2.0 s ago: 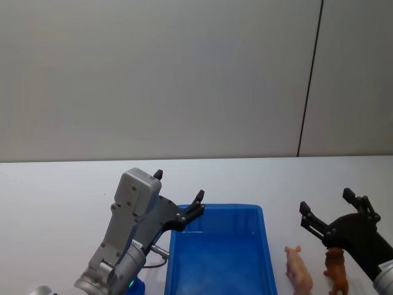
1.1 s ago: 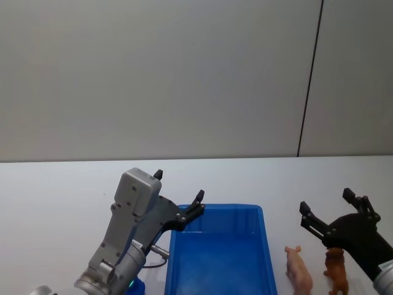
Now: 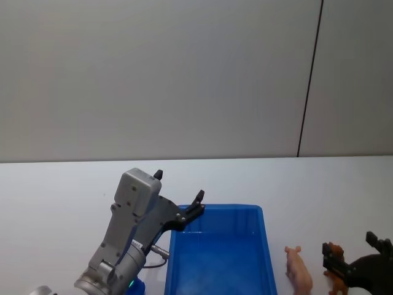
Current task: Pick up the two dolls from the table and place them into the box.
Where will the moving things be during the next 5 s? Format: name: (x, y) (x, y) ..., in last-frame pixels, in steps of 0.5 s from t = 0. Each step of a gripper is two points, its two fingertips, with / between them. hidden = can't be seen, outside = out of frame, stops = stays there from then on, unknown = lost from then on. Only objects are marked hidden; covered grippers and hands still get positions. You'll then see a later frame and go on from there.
brown toy lion: (336, 269) (336, 269) (336, 269) (335, 260) (334, 244) (320, 212) (273, 198) (214, 239) (212, 251) stops
right gripper: (325, 244)/(369, 233) (326, 266)/(368, 258) (324, 271)/(358, 265) (325, 264)/(351, 260) (326, 251)/(348, 246) (313, 219)/(332, 215) (267, 207)/(285, 200) (223, 217)/(248, 206) (226, 219)/(264, 204) (270, 229)/(311, 216) (288, 264)/(329, 252)

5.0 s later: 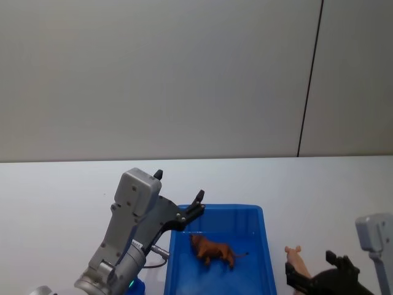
brown toy lion: (212, 251) (212, 251) (212, 251) (212, 251) (212, 251) (212, 251) (205, 251) stops
pink toy pig: (298, 271) (298, 271) (298, 266) (298, 259) (289, 219) (256, 203) (244, 245) (239, 261) stops
left gripper: (160, 171)/(202, 191) (160, 171)/(202, 191) (160, 171)/(202, 191) (160, 171)/(202, 191) (160, 171)/(202, 191) (160, 171)/(202, 191) (160, 171)/(202, 191) (160, 171)/(202, 191) (148, 181)/(190, 201) (129, 197)/(171, 217) (114, 225)/(154, 244)
right gripper: (288, 264)/(329, 252) (290, 276)/(324, 267) (291, 272)/(318, 265) (292, 264)/(310, 259) (283, 226)/(302, 220) (249, 209)/(270, 200) (237, 222)/(270, 208) (254, 227)/(292, 212) (274, 227)/(314, 213) (285, 228)/(325, 213) (290, 228)/(331, 214)

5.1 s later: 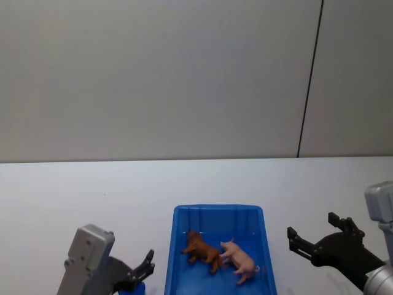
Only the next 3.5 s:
blue toy figure: (131, 286) (131, 286) (131, 286) (131, 279) (145, 247) (180, 255) (219, 274) (243, 285)
left gripper: (111, 232)/(152, 251) (114, 258)/(153, 275) (119, 273)/(151, 287) (123, 269)/(147, 279) (136, 240)/(159, 248) (162, 219)/(189, 234) (191, 201)/(223, 225) (208, 190)/(244, 220)

